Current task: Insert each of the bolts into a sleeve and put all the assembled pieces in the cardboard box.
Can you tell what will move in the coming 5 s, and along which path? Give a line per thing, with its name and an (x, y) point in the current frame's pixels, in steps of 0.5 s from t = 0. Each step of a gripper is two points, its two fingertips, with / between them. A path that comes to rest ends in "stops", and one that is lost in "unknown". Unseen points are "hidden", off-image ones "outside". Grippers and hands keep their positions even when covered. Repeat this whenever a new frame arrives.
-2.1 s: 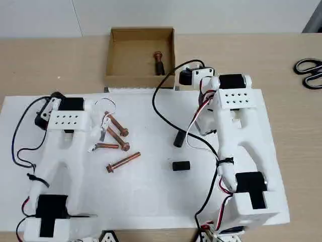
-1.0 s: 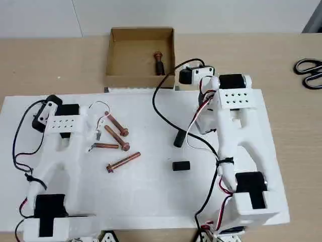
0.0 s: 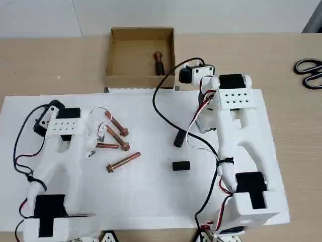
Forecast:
copper bolt: (102, 145) (102, 145) (98, 134) (93, 121) (87, 109) (76, 99) (75, 108) (78, 120) (80, 127) (92, 124) (103, 129)
black sleeve: hidden hidden hidden hidden hidden hidden hidden (180, 147) (157, 156) (136, 164) (131, 165)
left gripper: (89, 156)/(101, 141) (89, 154)/(102, 139) (88, 140)/(99, 129) (85, 124)/(94, 115) (81, 108)/(88, 103) (70, 94)/(78, 91) (70, 102)/(79, 99) (72, 114)/(82, 111) (71, 121)/(81, 115) (84, 120)/(94, 114) (96, 125)/(106, 119)
right gripper: (204, 133)/(218, 125) (203, 133)/(214, 126) (200, 131)/(210, 125) (196, 129)/(206, 123) (191, 129)/(200, 123) (178, 135)/(188, 130) (175, 141)/(186, 136) (175, 147)/(186, 141) (152, 159)/(162, 151) (131, 167)/(141, 159) (127, 169)/(136, 160)

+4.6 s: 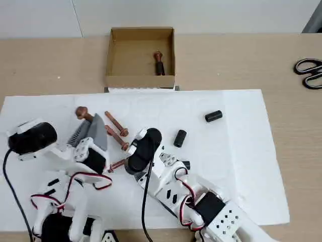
copper bolt: (95, 124) (105, 130) (111, 134) (117, 139) (120, 146) (119, 148) (117, 149) (117, 149) (119, 144) (119, 142) (125, 138)
black sleeve: (131, 165) (131, 165) (132, 166) (132, 165) (130, 164) (128, 164) (128, 163) (128, 163) (127, 161) (124, 153) (129, 145)
left gripper: (87, 119)/(96, 113) (98, 126)/(108, 121) (105, 130)/(115, 125) (111, 136)/(121, 131) (112, 142)/(123, 138) (111, 144)/(122, 140) (109, 144)/(121, 140) (110, 144)/(120, 141) (111, 141)/(122, 139) (110, 139)/(121, 138) (110, 139)/(124, 138)
right gripper: (127, 169)/(136, 160) (127, 168)/(136, 160) (128, 169)/(137, 161) (128, 168)/(137, 160) (126, 168)/(135, 159) (124, 168)/(133, 159) (124, 167)/(133, 158) (124, 167)/(133, 158) (123, 165)/(132, 156) (120, 158)/(129, 149) (124, 149)/(134, 141)

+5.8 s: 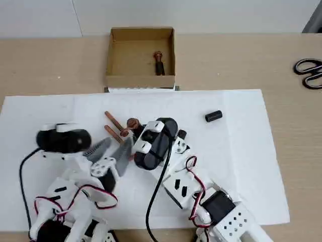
copper bolt: (139, 132) (159, 101) (162, 67) (155, 43) (150, 41) hidden hidden (152, 64) stops
black sleeve: (140, 133) (160, 104) (162, 70) (155, 45) (150, 43) hidden hidden (152, 67) stops
left gripper: (110, 138)/(130, 138) (101, 142)/(110, 142) (98, 144)/(102, 144) stops
right gripper: (134, 136)/(145, 128) (154, 106)/(165, 100) (156, 73)/(168, 68) (149, 49)/(161, 44) (146, 48)/(156, 44) (144, 57)/(158, 53) (143, 66)/(158, 61) (146, 87)/(161, 81) (153, 108)/(167, 100) (160, 124)/(174, 114) (170, 136)/(184, 128)

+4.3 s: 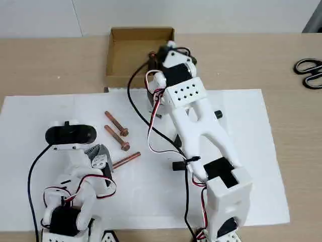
black sleeve: (180, 139) (180, 139) (180, 139) (179, 139) (177, 138) (177, 132) (177, 125) (194, 123) (209, 124) (215, 124) (217, 125)
left gripper: (99, 144)/(103, 145) (99, 144)/(103, 145) (99, 144)/(103, 145) (99, 144)/(103, 145) (99, 144)/(103, 145) (93, 131)/(98, 131) (87, 113)/(92, 113) (85, 117)/(89, 119) (79, 127)/(82, 133) (87, 128)/(89, 138) (100, 128)/(102, 143)
right gripper: (157, 116)/(172, 107) (165, 132)/(179, 123) (171, 136)/(185, 131) (172, 136)/(186, 135) (172, 134)/(183, 135) (172, 128)/(183, 130) (171, 120)/(183, 123) (188, 119)/(200, 121) (204, 120)/(215, 122) (210, 121)/(221, 122) (212, 121)/(223, 123)

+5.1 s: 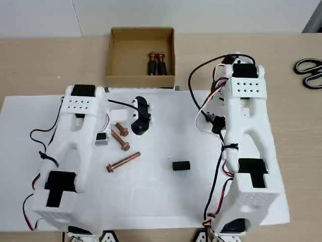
copper bolt: (117, 138) (117, 138) (117, 138) (118, 137) (117, 134) (115, 131) (114, 128) (109, 98) (93, 91) (82, 94) (92, 102)
black sleeve: (218, 125) (217, 129) (217, 131) (217, 133) (218, 131) (218, 128) (219, 125) hidden hidden (193, 128) (177, 131)
left gripper: (101, 128)/(102, 144) (112, 131)/(112, 145) (115, 131)/(114, 143) (119, 132)/(117, 141) (119, 130)/(117, 138) (118, 127)/(116, 136) (116, 125)/(114, 133) (111, 94)/(114, 102) (92, 83)/(100, 87) (76, 84)/(87, 82) (84, 91)/(95, 88)
right gripper: (212, 122)/(224, 123) (212, 126)/(223, 127) (212, 127)/(223, 129) (212, 129)/(223, 131) (212, 127)/(224, 129) (212, 124)/(224, 126) (213, 121)/(225, 123) (204, 112)/(215, 116) (196, 125)/(208, 125) (188, 130)/(201, 128) (170, 131)/(183, 127)

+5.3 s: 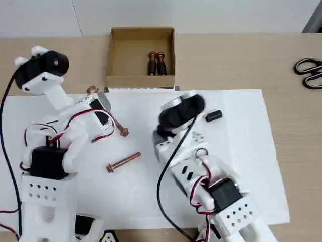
copper bolt: (101, 108) (128, 116) (132, 119) (132, 118) (133, 119) (137, 128) (135, 127) (136, 129) (137, 131) (141, 134) (142, 136)
black sleeve: (165, 133) (148, 142) (143, 148) (147, 152) (147, 153) (148, 151) stops
left gripper: (92, 96)/(102, 92) (117, 106)/(127, 102) (122, 107)/(133, 104) (122, 106)/(133, 103) (124, 107)/(134, 103) (127, 116)/(138, 113) (124, 116)/(135, 113) (125, 119)/(136, 115) (127, 121)/(137, 117) (131, 125)/(142, 122) (133, 128)/(144, 125)
right gripper: (157, 133)/(170, 128) (140, 142)/(153, 136) (136, 149)/(148, 141) (139, 152)/(152, 144) (138, 153)/(151, 144) (139, 150)/(152, 141) (140, 150)/(152, 141) (140, 151)/(153, 141) (140, 151)/(153, 141) stops

